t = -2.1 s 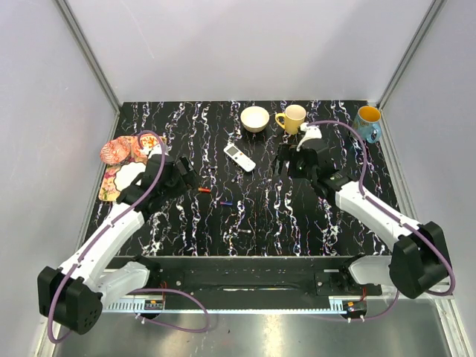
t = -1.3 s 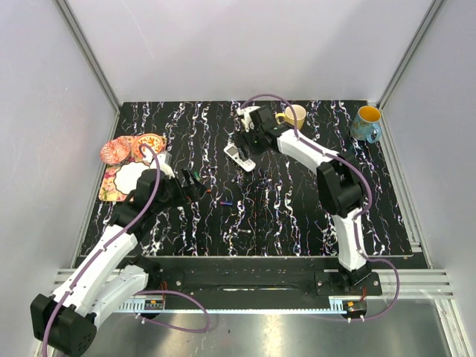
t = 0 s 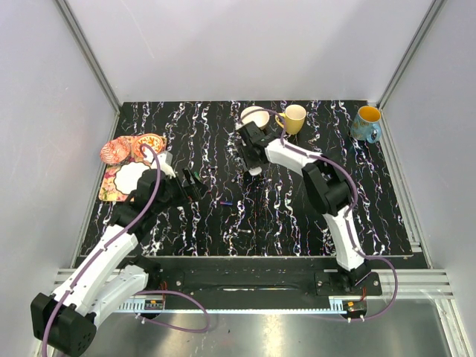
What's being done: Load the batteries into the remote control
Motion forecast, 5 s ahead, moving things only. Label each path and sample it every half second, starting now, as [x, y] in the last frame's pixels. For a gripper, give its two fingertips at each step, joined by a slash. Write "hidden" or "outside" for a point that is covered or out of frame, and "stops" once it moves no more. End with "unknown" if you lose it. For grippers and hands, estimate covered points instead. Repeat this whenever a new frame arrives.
white remote control: [247, 159] [261, 182] [263, 189] [263, 189] [263, 189] [263, 189] [263, 188] [261, 187] [257, 181] [252, 175] [248, 169]
left gripper: [207, 188]/[194, 202] [205, 186]/[196, 199] [215, 184]/[207, 193] [229, 177]/[221, 187] [267, 171]/[260, 184] [281, 184]/[261, 185] [275, 183]/[258, 183] [269, 186]/[257, 181] [263, 177]/[252, 176] [256, 168]/[248, 169] [251, 159]/[244, 164]
right gripper: [240, 158]/[252, 156] [253, 184]/[268, 184] [252, 192]/[272, 193] [260, 189]/[276, 195] [301, 195]/[297, 208] [302, 197]/[299, 211] [301, 198]/[299, 212] [300, 198]/[299, 213] [281, 195]/[283, 205] [261, 192]/[266, 198] [242, 190]/[250, 190]

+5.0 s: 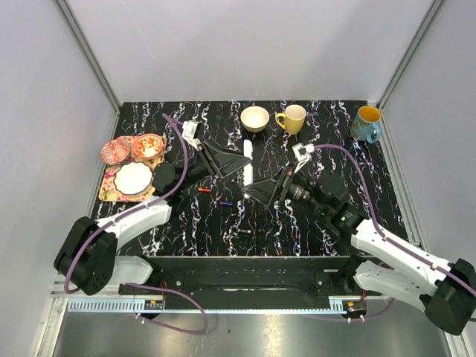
white remote control: [248, 169] [249, 169] [257, 169] [263, 175] [263, 177] [260, 176] [252, 174] [240, 172] [237, 172] stops
white battery cover: hidden hidden [260, 186] [264, 191] [263, 192] [261, 191] [252, 189] [242, 187] [239, 186] stops
left gripper: [251, 159]/[244, 164] [251, 158]/[244, 162] [251, 153]/[243, 156] [262, 169]/[253, 170] [266, 171]/[258, 172] [269, 168]/[262, 172] [260, 166]/[255, 170] [249, 163]/[244, 168] [246, 162]/[240, 168] stops
right gripper: [242, 190]/[251, 190] [241, 189]/[250, 190] [248, 188]/[257, 191] [255, 193]/[263, 194] [255, 194]/[263, 195] [254, 193]/[263, 194] [254, 193]/[263, 192] [252, 192]/[260, 189] [240, 193]/[248, 186] [228, 194]/[236, 183] [231, 193]/[240, 186]

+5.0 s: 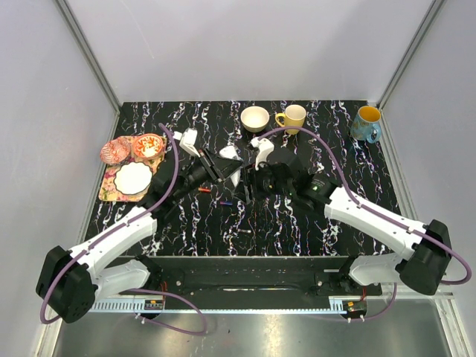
white remote control: [234, 171] [228, 173] [219, 172] [215, 174] [214, 175] [213, 175] [218, 179] [223, 184] [226, 181] stops
white battery cover: [238, 185] [237, 187] [230, 184] [227, 185] [225, 186] [224, 186] [229, 190] [234, 195] [236, 192] stops
left gripper: [242, 162]/[237, 167] [234, 162]/[228, 168] [224, 163]/[219, 169] [219, 165]/[214, 172] [218, 166]/[214, 174] [218, 166]/[213, 174] [222, 171]/[218, 178] [227, 175]/[222, 183] [229, 173]/[225, 181] stops
right gripper: [231, 193]/[240, 186] [234, 197]/[246, 189] [237, 193]/[246, 188] [233, 187]/[242, 188] [222, 181]/[232, 186] [222, 181]/[232, 186] [228, 185]/[236, 189] [233, 190]/[241, 193] stops

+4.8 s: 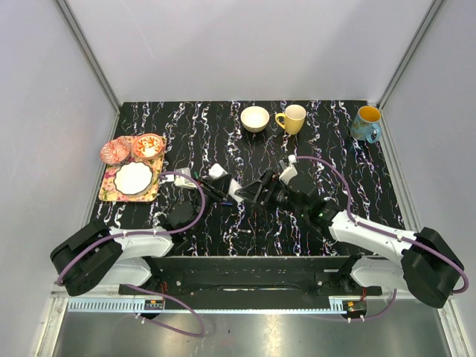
white remote control: [228, 183] [231, 182] [231, 181] [231, 182] [232, 182] [232, 182] [233, 183] [236, 186] stops
white battery cover: [237, 193] [240, 193] [240, 193] [240, 193] [241, 193] [241, 193] [242, 194] [245, 197] stops
left gripper: [231, 175]/[227, 183] [235, 174]/[231, 182] [237, 173]/[231, 181] [237, 174]/[232, 182] [237, 174]/[232, 182] [237, 174]/[233, 182] [238, 175]/[233, 183] [241, 178]/[236, 186] stops

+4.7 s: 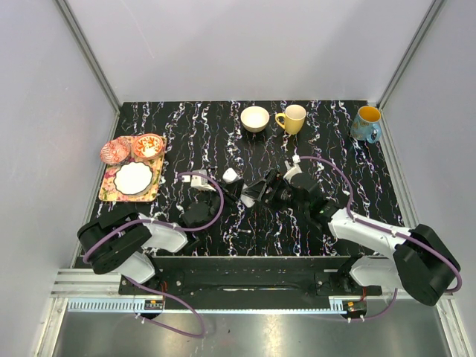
white remote control: [239, 187] [239, 187] [239, 187] [238, 187] [238, 187] [240, 191] [241, 196] [242, 201] [243, 203] [242, 202] [240, 200]
white battery cover: [248, 199] [248, 199] [248, 199] [247, 199] [247, 199] [249, 203] [250, 207] [251, 209] stops
left gripper: [244, 179]/[239, 187] [244, 179]/[239, 187] [244, 179]/[239, 187] [244, 178]/[239, 187] [244, 178]/[239, 187] [245, 182]/[240, 191] [246, 188]/[241, 196] [247, 192]/[242, 201] [248, 195]/[242, 203] [247, 194]/[241, 202] [245, 192]/[239, 200]
right gripper: [243, 191]/[252, 197] [243, 191]/[252, 197] [243, 191]/[252, 197] [244, 191]/[252, 197] [244, 191]/[253, 197] [245, 196]/[254, 201] [247, 200]/[255, 206] [248, 204]/[256, 209] [248, 207]/[257, 211] stops

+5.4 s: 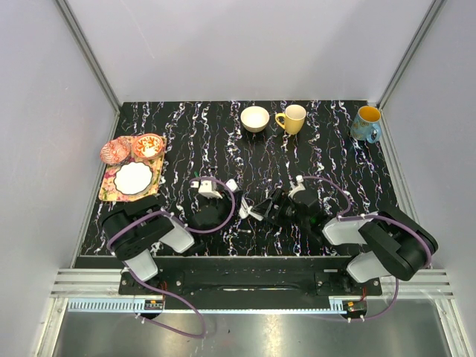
white remote control: [238, 199] [223, 190] [203, 184] [204, 190] [206, 197] [205, 197] [205, 197] [205, 197] [206, 197] [207, 196] [209, 193]
left gripper: [242, 191]/[237, 199] [228, 182]/[222, 190] [207, 174]/[202, 183] [209, 181]/[203, 188] [212, 187]/[205, 193] [211, 188]/[204, 193] [211, 188]/[205, 193] [211, 188]/[205, 193] [212, 188]/[205, 193] [213, 186]/[206, 192] [215, 184]/[208, 189]
right gripper: [252, 209]/[260, 213] [253, 202]/[262, 207] [251, 182]/[260, 190] [246, 184]/[253, 196] [240, 186]/[246, 201] [229, 193]/[238, 209] [218, 196]/[227, 210] [225, 198]/[231, 206] [241, 195]/[245, 200] [260, 194]/[264, 198] [268, 189]/[271, 193]

